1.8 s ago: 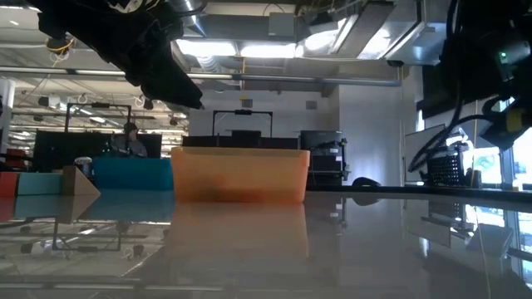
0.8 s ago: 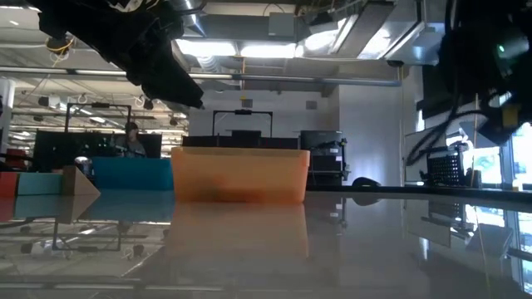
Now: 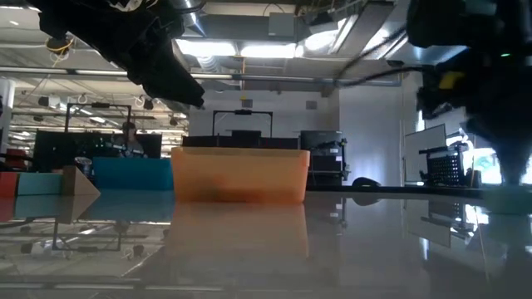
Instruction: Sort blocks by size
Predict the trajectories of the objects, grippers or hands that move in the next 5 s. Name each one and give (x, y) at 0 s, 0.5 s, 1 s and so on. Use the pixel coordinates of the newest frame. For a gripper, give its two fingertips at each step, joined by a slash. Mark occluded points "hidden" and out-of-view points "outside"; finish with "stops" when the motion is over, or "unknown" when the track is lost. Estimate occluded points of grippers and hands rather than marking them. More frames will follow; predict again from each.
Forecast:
pale teal cube: (507, 199) (477, 197) (471, 197) (471, 197) (440, 162) (382, 118) (310, 112) (288, 125) hidden hidden hidden
robot's left gripper: (201, 103)/(201, 94) (201, 103)/(201, 95) (201, 103)/(201, 95) (201, 103)/(201, 95) (201, 103)/(201, 95) (205, 98)/(205, 90) stops
robot's right gripper: (516, 188)/(514, 188) (464, 150)/(462, 151) (488, 164)/(451, 165) (499, 200)/(449, 188) (479, 202)/(459, 197) (384, 120)/(374, 120) (294, 109)/(295, 108) (279, 131)/(282, 132) (275, 140)/(281, 142) (345, 93)/(342, 102) (477, 90)/(474, 100)

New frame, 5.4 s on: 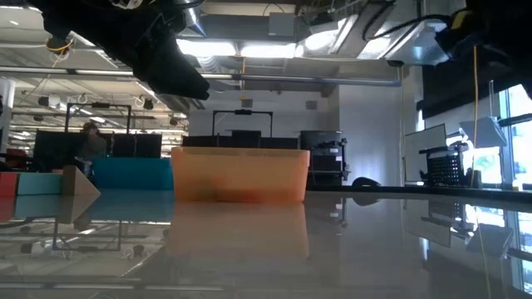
red cylinder block: hidden hidden hidden hidden hidden (529, 198) (529, 198) (529, 198) (529, 198) (516, 195) (481, 191)
robot's right gripper: outside outside outside outside outside (529, 191)/(529, 191) outside outside outside outside (486, 185)/(484, 185)

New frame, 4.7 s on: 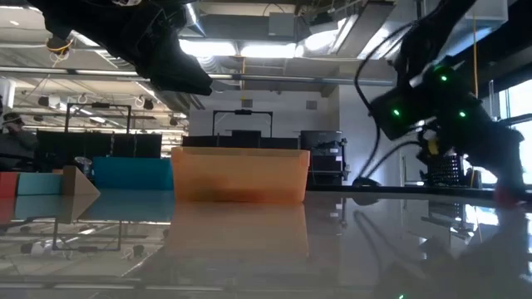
red cylinder block: (507, 193) (464, 189) (428, 185) (380, 183) (367, 188) (367, 188) (367, 188) (367, 188) (365, 188) (350, 145) (304, 91)
robot's left gripper: (210, 92)/(210, 84) (210, 92)/(209, 84) (210, 93)/(209, 85) (217, 103)/(216, 97) (217, 104)/(215, 99) (216, 106)/(215, 100) (216, 105)/(216, 98) (216, 106)/(216, 99) (216, 106)/(216, 99) (216, 98)/(216, 90) (226, 61)/(222, 55)
robot's right gripper: (527, 191)/(522, 188) (474, 188)/(473, 187) (438, 176)/(438, 177) (387, 172)/(387, 172) (383, 169)/(383, 175) (366, 181)/(378, 176) (349, 181)/(375, 180) (355, 201)/(381, 199) (364, 203)/(375, 201) (348, 153)/(357, 154) (303, 89)/(308, 96)

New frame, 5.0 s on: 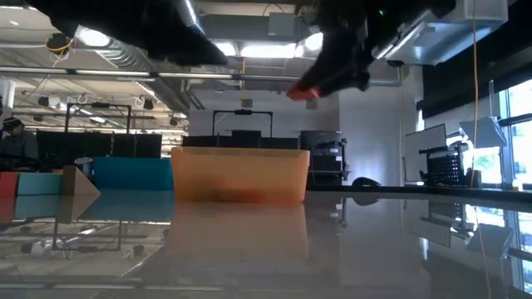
red cylinder block: (304, 91) (281, 42) (270, 12) (271, 6) (274, 5) (271, 7) (249, 39) (206, 93) (167, 145) hidden hidden
robot's left gripper: (226, 61)/(222, 55) (246, 7)/(241, 15) (275, 12)/(275, 24) (277, 13)/(277, 21) (276, 12)/(276, 17) (274, 16)/(275, 21) (253, 51)/(257, 54) (200, 103)/(205, 105) (165, 146)/(171, 147) (156, 150)/(169, 151) (153, 130)/(163, 129)
robot's right gripper: (303, 89)/(308, 96) (272, 21)/(273, 39) (257, 10)/(257, 31) (255, 2)/(254, 24) outside/(256, 28) outside/(277, 21) outside/(328, 29) (337, 59)/(343, 74) (345, 103)/(352, 114) stops

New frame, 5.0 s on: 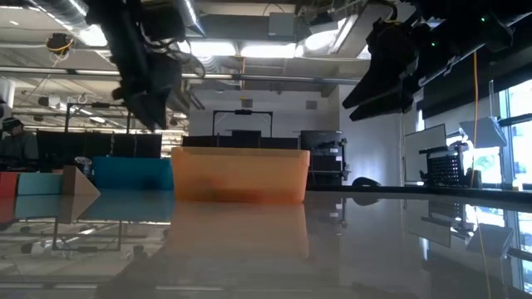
wooden triangular block: (78, 183) (78, 183) (78, 183) (79, 184) (81, 184) (82, 184) (92, 179) (121, 151) (150, 123) hidden hidden
robot's left gripper: (153, 130)/(163, 129) (93, 158)/(105, 159) (79, 178)/(90, 178) (95, 176)/(102, 169) (73, 172)/(85, 171) (70, 189)/(81, 188) (82, 191)/(86, 191) (123, 147)/(126, 146) (149, 127)/(155, 128) (143, 142)/(153, 144) (160, 140)/(168, 140)

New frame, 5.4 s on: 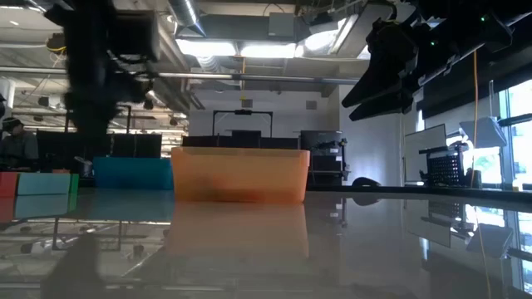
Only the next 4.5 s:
long teal block: (43, 184) (48, 184) (52, 184) (56, 184) (62, 185) (103, 162) (139, 138) (153, 126) (148, 128) hidden
robot's left gripper: (93, 153)/(99, 155) (36, 174)/(45, 178) (63, 179)/(70, 179) (58, 193)/(57, 194) (59, 198)/(58, 198) (91, 178)/(91, 177) (151, 136)/(152, 138) (150, 129)/(154, 132) (142, 131)/(152, 135) (157, 129)/(162, 128)

